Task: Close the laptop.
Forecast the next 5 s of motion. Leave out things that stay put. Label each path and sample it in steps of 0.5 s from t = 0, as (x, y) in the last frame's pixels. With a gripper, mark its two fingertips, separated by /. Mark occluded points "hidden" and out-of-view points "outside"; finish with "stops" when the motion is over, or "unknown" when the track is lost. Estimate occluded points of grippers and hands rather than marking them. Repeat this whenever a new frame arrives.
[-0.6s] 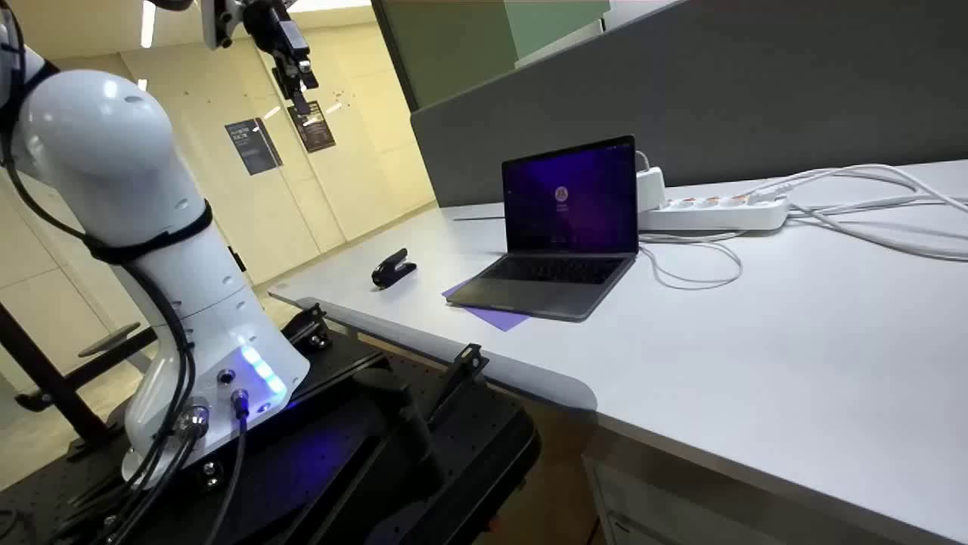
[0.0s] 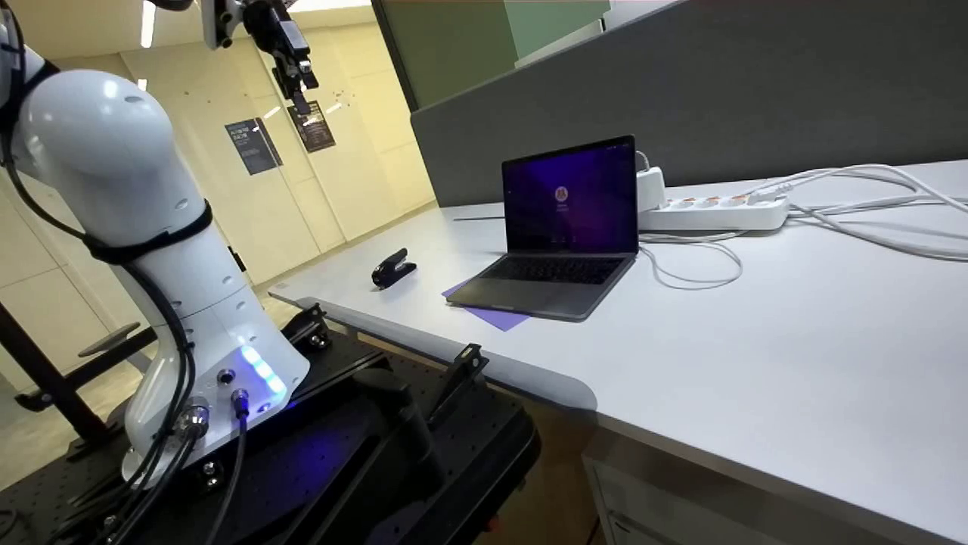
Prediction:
gripper: (314, 89)/(308, 112) (322, 87)/(315, 109) (377, 80)/(360, 98) (409, 92)/(377, 109) (419, 91)/(386, 109) (473, 85)/(439, 104) (507, 97)/(468, 112) (514, 97)/(475, 111) (534, 104)/(494, 118) (568, 103)/(527, 118) (590, 110)/(548, 124)

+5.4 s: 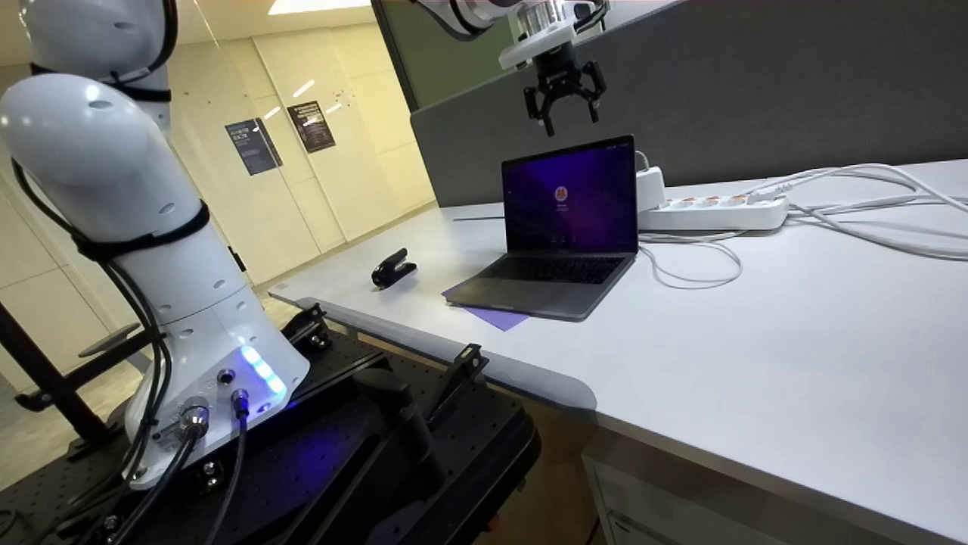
grey laptop: (554, 236) (554, 236) (554, 236) (552, 236) (549, 236) (545, 240) (542, 249) (541, 261) (540, 275) stops
gripper: (594, 120)/(554, 133) (595, 133)/(555, 145) (592, 142)/(552, 153) (584, 149)/(545, 158) (558, 158)/(522, 164) (541, 162)/(509, 168) (546, 189)/(514, 193) (539, 214)/(507, 217) (534, 241)/(500, 245) (534, 240)/(500, 244) (527, 252)/(493, 254)

